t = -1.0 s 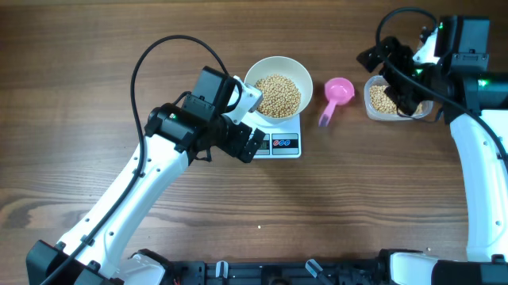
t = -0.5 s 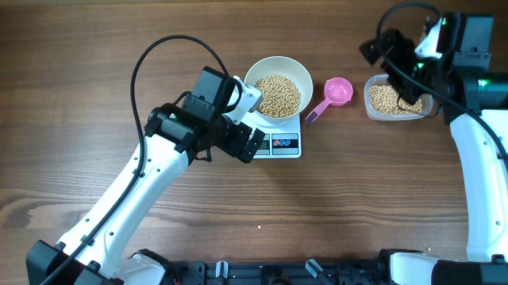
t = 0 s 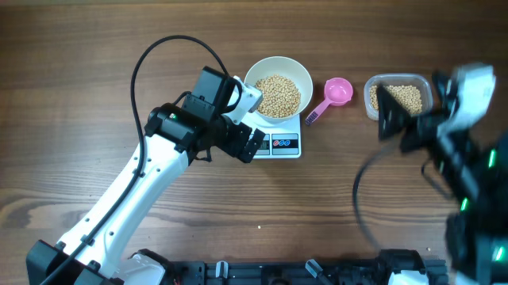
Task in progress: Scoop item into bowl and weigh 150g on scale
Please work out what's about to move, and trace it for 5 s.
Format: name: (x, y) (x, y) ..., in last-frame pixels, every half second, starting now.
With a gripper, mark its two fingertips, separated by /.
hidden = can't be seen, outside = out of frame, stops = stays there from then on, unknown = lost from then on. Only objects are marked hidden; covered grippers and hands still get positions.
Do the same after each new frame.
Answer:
robot's left gripper: (228, 120)/(261, 143) (228, 120)/(261, 143) (228, 120)/(261, 143) (228, 120)/(261, 143) (228, 120)/(261, 143) (220, 117)/(254, 139) (161, 106)/(207, 125) (85, 164)/(138, 155) (111, 156)/(142, 143) (121, 159)/(151, 146) (120, 159)/(151, 146)
robot's right gripper: (379, 92)/(432, 79) (359, 156)/(411, 133) (343, 157)/(388, 133) (334, 162)/(375, 140) stops

